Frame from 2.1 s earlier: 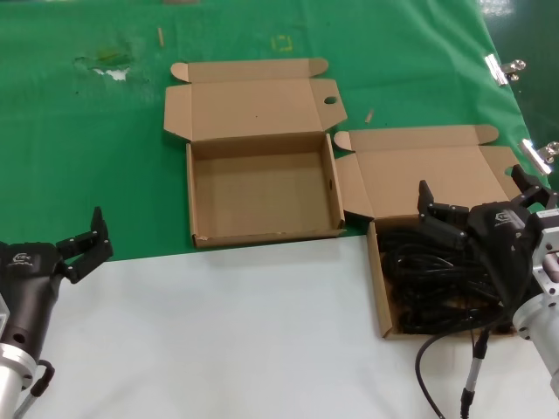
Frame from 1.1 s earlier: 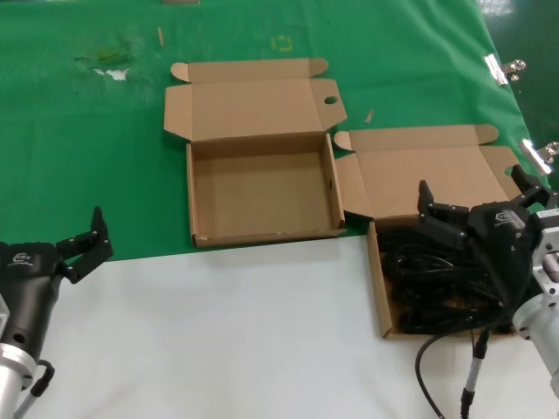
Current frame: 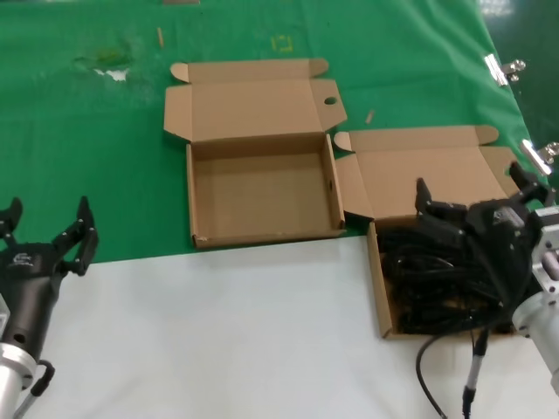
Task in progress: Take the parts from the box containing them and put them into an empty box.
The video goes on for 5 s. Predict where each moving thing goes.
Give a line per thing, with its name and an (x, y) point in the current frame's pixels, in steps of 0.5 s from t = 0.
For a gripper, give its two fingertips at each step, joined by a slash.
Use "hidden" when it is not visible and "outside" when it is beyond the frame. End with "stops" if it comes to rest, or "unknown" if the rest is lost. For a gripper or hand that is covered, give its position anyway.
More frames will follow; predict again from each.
bundled black power cable: (445, 264) (445, 264) (445, 264) (445, 264) (445, 264) (445, 264) (445, 264) (445, 265) (442, 255) (439, 242) (435, 229)
robot's left gripper: (13, 201)/(84, 201) (35, 195)/(67, 195) (47, 194)/(55, 194) stops
robot's right gripper: (423, 183)/(512, 167) (414, 186)/(502, 151) (400, 217)/(459, 137) (444, 288)/(445, 196) (479, 319)/(462, 233) (477, 305)/(462, 226) (472, 301)/(460, 241) (463, 287)/(458, 261) (462, 279)/(460, 267) (459, 270)/(458, 260) (434, 226)/(433, 215)

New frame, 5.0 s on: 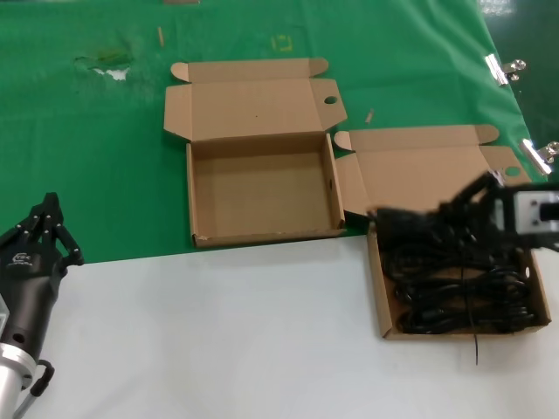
bundled black power cable: (435, 229) (351, 174) (286, 160) (268, 175) (267, 182) (268, 187) stops
robot's right gripper: (434, 226)/(433, 215) (347, 173)/(348, 162) (277, 165)/(278, 155) (261, 180)/(261, 170) (267, 183)/(266, 173) (270, 187)/(268, 165) (294, 168)/(298, 123) (343, 155)/(366, 82) (350, 156)/(382, 77) (343, 160)/(392, 85) (347, 162)/(411, 98)

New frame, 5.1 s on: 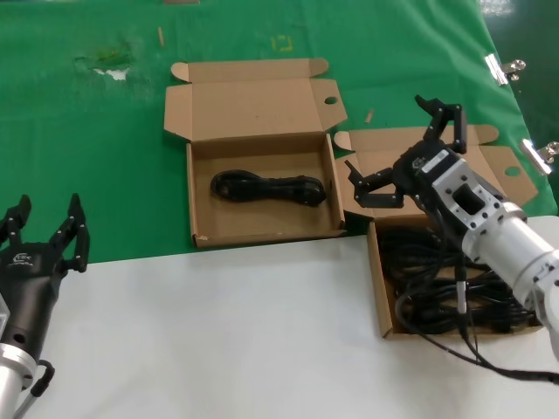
robot's left gripper: (34, 196)/(67, 196) (14, 200)/(83, 200) (0, 206)/(93, 205) outside/(97, 208) stops
robot's right gripper: (349, 163)/(416, 101) (368, 167)/(448, 121) (399, 175)/(486, 149) (419, 182)/(508, 166) stops

